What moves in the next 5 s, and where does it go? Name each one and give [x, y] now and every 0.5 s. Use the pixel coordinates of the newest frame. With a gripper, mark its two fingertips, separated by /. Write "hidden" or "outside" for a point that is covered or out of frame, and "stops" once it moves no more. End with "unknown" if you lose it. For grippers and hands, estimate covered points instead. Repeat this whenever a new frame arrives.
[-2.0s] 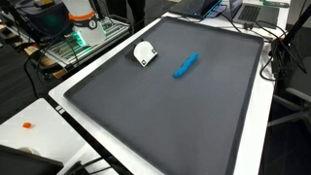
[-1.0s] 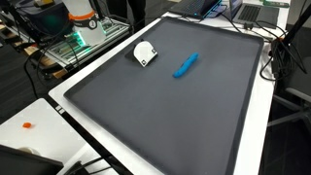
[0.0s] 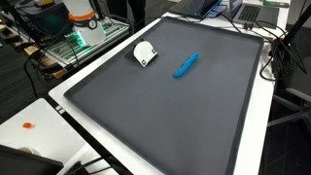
white dough scraper: [145, 53] [145, 53] [145, 53] [145, 53] [145, 53] [145, 53] [146, 53] [147, 53] [149, 52] [161, 41] [176, 38]
gripper: outside outside [132, 16]/[153, 12] [134, 33]/[153, 32] [137, 40]/[154, 41] [138, 43]/[155, 45] [144, 47]/[153, 48] [150, 48]/[151, 48] [152, 47]/[153, 47] [162, 38]/[163, 38] [177, 28]/[178, 28]

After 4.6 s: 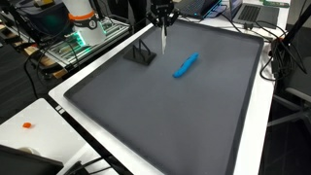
white dough scraper: [164, 39] [179, 37] [192, 38] [196, 43] [199, 48] [198, 50] [198, 53] [197, 54] [196, 55] [194, 55] [191, 53]
gripper: [164, 35]/[165, 35] [180, 28]/[180, 28] [186, 36]/[186, 35] [190, 40]/[190, 40] [192, 47]/[192, 46] [192, 49]/[193, 48] [191, 50]/[192, 50] [191, 51]/[191, 51] [190, 53]/[190, 52] [188, 52]/[188, 52] [185, 51]/[185, 51]

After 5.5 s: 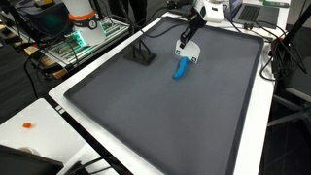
white dough scraper: [188, 51] [191, 43] [189, 45] [188, 48] [189, 52] [189, 54] [188, 55] [187, 57] [186, 57] [184, 54] [181, 51]
gripper: [181, 48]/[182, 47] [184, 40]/[184, 40] [182, 42]/[183, 42] [181, 45]/[181, 45] [182, 49]/[183, 49] [182, 51]/[182, 51] [181, 53]/[182, 53] [180, 55]/[181, 55] [179, 55]/[180, 55] [175, 54]/[175, 53] [172, 50]/[173, 50]

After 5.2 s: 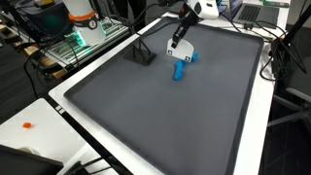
white dough scraper: [180, 50] [181, 51] [182, 52] [183, 55] [184, 57] [183, 59] [183, 61] [182, 61] [179, 62] [178, 61] [180, 58]
gripper: [173, 48]/[173, 47] [175, 46]/[175, 46] [175, 50]/[175, 49] [176, 53]/[176, 52] [176, 55]/[176, 55] [176, 57]/[176, 57] [175, 59]/[175, 58] [174, 59]/[174, 59] [172, 60]/[172, 60] [170, 60]/[170, 59] [172, 56]/[172, 55]

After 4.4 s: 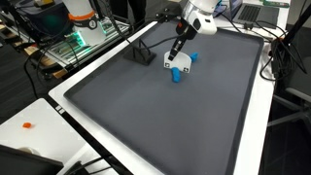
white dough scraper: [177, 62] [179, 58] [181, 60] [182, 62] [183, 64] [182, 66] [181, 68] [178, 68] [175, 69] [171, 66] [169, 55]
gripper: [170, 60]/[170, 59] [171, 57]/[171, 56] [174, 55]/[174, 55] [175, 58]/[175, 58] [175, 62]/[175, 62] [174, 65]/[174, 64] [172, 67]/[172, 66] [170, 68]/[170, 67] [167, 68]/[167, 67] [162, 65]/[163, 64] [161, 53]/[161, 52]

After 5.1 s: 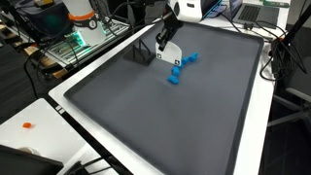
white dough scraper: [169, 53] [163, 45] [157, 41] [153, 43] [150, 45] [149, 47] [148, 48] [148, 49] stops
gripper: [161, 50]/[161, 50] [158, 38]/[158, 38] [153, 32]/[154, 32] [153, 34]/[154, 34] [152, 39]/[153, 39] [152, 40]/[152, 40] [151, 41]/[151, 41] [151, 43]/[152, 43] stops

